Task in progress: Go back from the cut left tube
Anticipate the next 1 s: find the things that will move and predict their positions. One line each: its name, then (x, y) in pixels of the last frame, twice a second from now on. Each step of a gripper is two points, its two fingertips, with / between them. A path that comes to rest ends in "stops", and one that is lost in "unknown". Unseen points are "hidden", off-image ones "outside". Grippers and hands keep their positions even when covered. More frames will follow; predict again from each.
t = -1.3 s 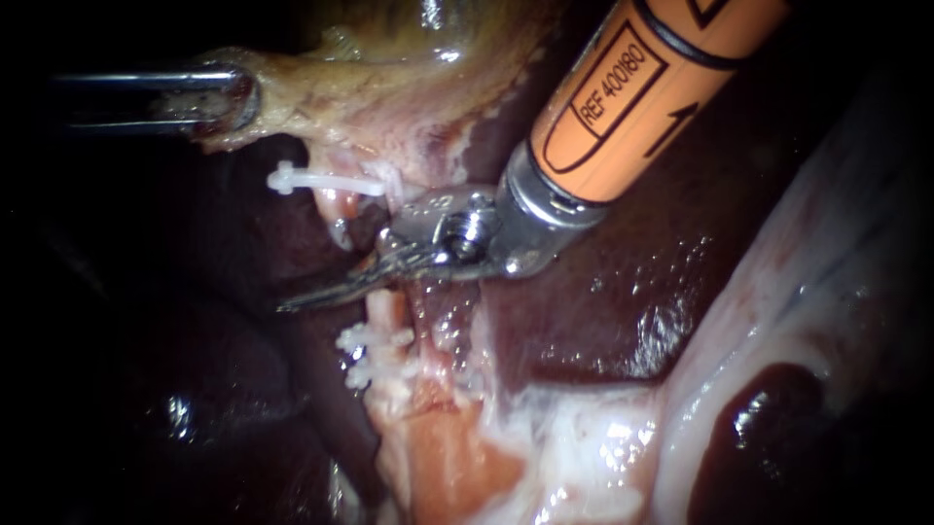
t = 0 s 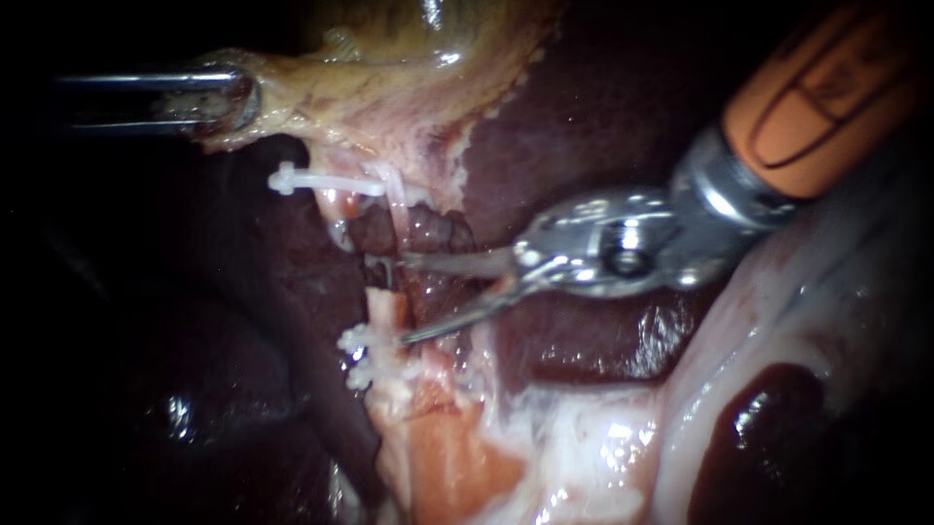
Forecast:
yellowish gallbladder: (397, 88) (397, 88) (426, 96)
left gripper: (248, 80)/(245, 121) (248, 80)/(245, 121) (299, 98)/(296, 139)
right gripper: (397, 260)/(401, 343) (550, 255)/(550, 351) (556, 254)/(558, 347)

